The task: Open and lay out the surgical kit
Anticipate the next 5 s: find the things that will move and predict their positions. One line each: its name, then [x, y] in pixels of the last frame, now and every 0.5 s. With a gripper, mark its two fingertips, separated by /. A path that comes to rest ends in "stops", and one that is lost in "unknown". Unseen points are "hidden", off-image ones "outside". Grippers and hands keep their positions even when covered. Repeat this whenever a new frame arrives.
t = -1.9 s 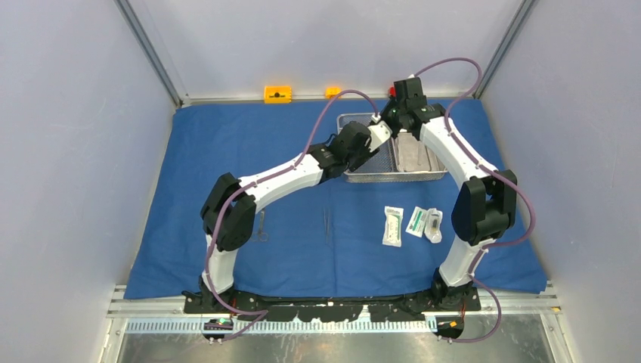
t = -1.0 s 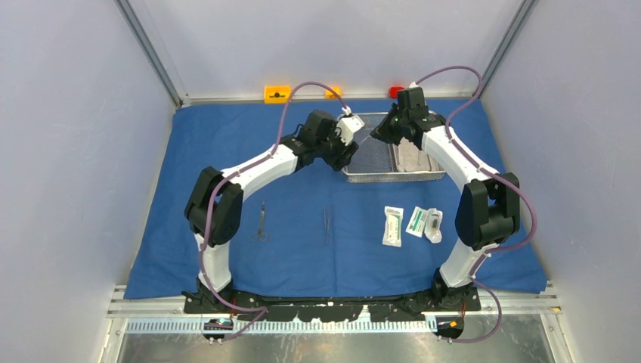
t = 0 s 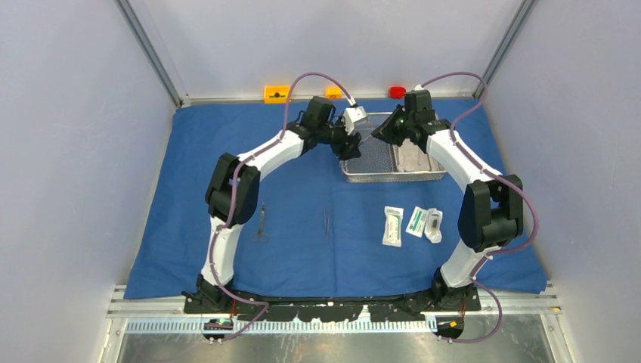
ring-handled steel forceps: [355, 147] [355, 147] [354, 147] [327, 163] [281, 191] [251, 208] [242, 210] [238, 209] stops
robot's left gripper: [356, 143]/[362, 155] [361, 145]/[364, 152] [361, 149]/[362, 152] [348, 146]/[350, 148] [287, 170]/[290, 172] [251, 206]/[254, 207] [245, 207]/[249, 207] [239, 211]/[243, 211] stops
robot's right gripper: [375, 134]/[375, 134] [376, 134]/[376, 134] [375, 135]/[375, 135] [381, 123]/[387, 129] [384, 117]/[392, 124] [387, 125]/[394, 132] stops

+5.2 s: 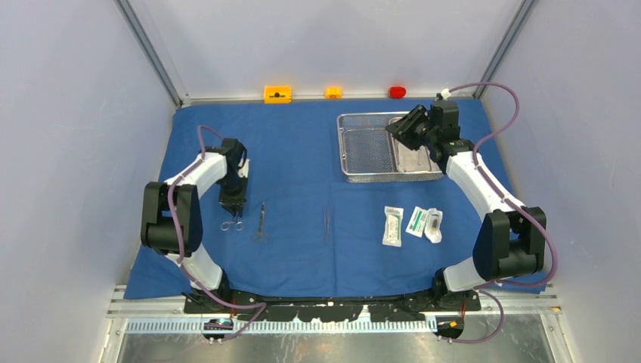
robot's left gripper: [236, 215]/[240, 215] [237, 216]/[240, 216] [235, 216]/[242, 216] [229, 213]/[247, 213] [229, 182]/[258, 182] [244, 149]/[269, 151] [260, 143]/[282, 147] [268, 143]/[289, 147] stops
robot's right gripper: [388, 128]/[394, 134] [389, 127]/[394, 133] [389, 127]/[394, 133] [389, 127]/[396, 133] [394, 127]/[412, 133] [401, 128]/[416, 129] [408, 147]/[423, 143] [403, 161]/[416, 156] [402, 167]/[414, 161] [406, 161]/[411, 158] [410, 150]/[413, 149]

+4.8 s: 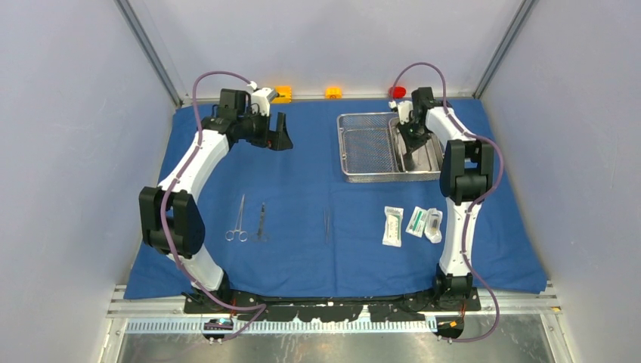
robot's right gripper: [409, 152]/[410, 152] [406, 159]/[417, 153] [404, 164]/[413, 158] [402, 166]/[412, 159] [402, 169]/[411, 162] [407, 157]/[408, 156] [400, 162]/[410, 155] [399, 168]/[408, 158] [400, 157]/[408, 150] [401, 144]/[405, 142] [397, 138]/[405, 137]

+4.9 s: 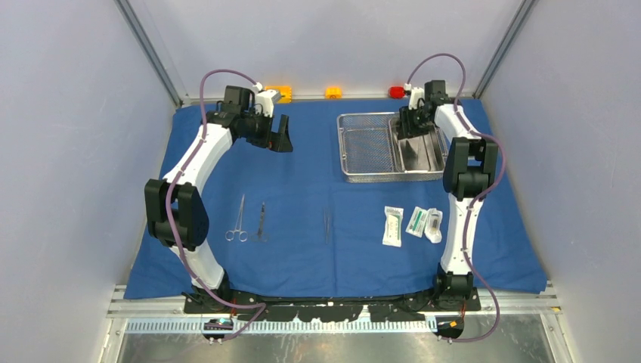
thin steel tweezers: [397, 152] [397, 152] [397, 152] [397, 152] [401, 149] [406, 147] [409, 145] [411, 145] [410, 148] stops
robot's left gripper: [272, 143]/[293, 149] [272, 143]/[293, 149] [272, 143]/[293, 149] [272, 143]/[293, 149] [272, 143]/[293, 150] [277, 139]/[298, 146] [284, 140]/[305, 146] [299, 144]/[318, 148] stops
robot's right gripper: [398, 138]/[406, 137] [391, 138]/[399, 137] [390, 138]/[396, 136] [395, 136]/[396, 136] [399, 135]/[400, 135] [409, 125]/[409, 125] [411, 128]/[411, 128] [409, 131]/[410, 131] [410, 137]/[411, 137] stops

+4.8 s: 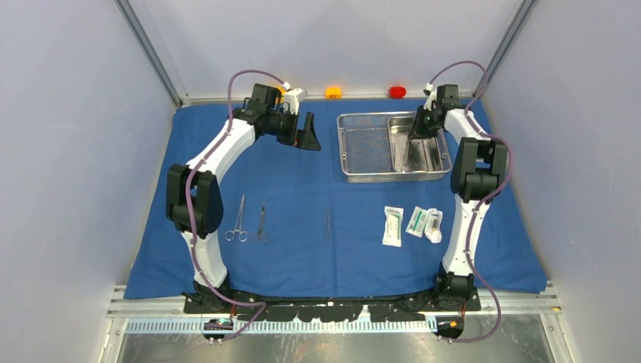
robot's right gripper: [408, 137]/[410, 137] [408, 137]/[408, 137] [406, 135]/[406, 135] [402, 135]/[404, 135] [402, 135]/[407, 135] [404, 135]/[409, 135] [405, 136]/[409, 136] [407, 137]/[407, 137] [406, 134]/[406, 134] [409, 124]/[410, 124] [400, 120]/[400, 120]

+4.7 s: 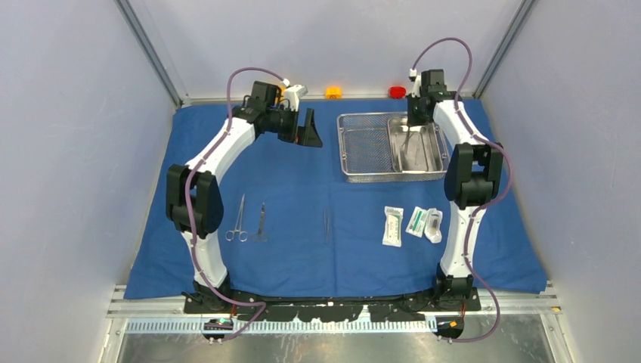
thin steel tweezers: [408, 139] [392, 144] [377, 148] [364, 151] [361, 152] [358, 154] [353, 160] [340, 180] [326, 204] [315, 221] [316, 225]
robot's left gripper: [305, 140]/[323, 144] [323, 140]/[341, 141] [342, 156]/[360, 155] [347, 157]/[363, 157] [352, 147]/[364, 147] [360, 147]/[365, 147] [359, 151]/[361, 151] [330, 180]/[331, 180] [312, 210]/[314, 209] [315, 214]/[316, 213] [316, 217]/[318, 217]
robot's right gripper: [408, 125]/[408, 125] [386, 114]/[386, 114] [368, 130]/[368, 130] [359, 129]/[359, 129] [360, 132]/[361, 132] [361, 132]/[362, 132] [361, 133]/[365, 133] [375, 125]/[387, 125] [392, 138]/[406, 139] [399, 144]/[412, 144] [403, 143]/[417, 144]

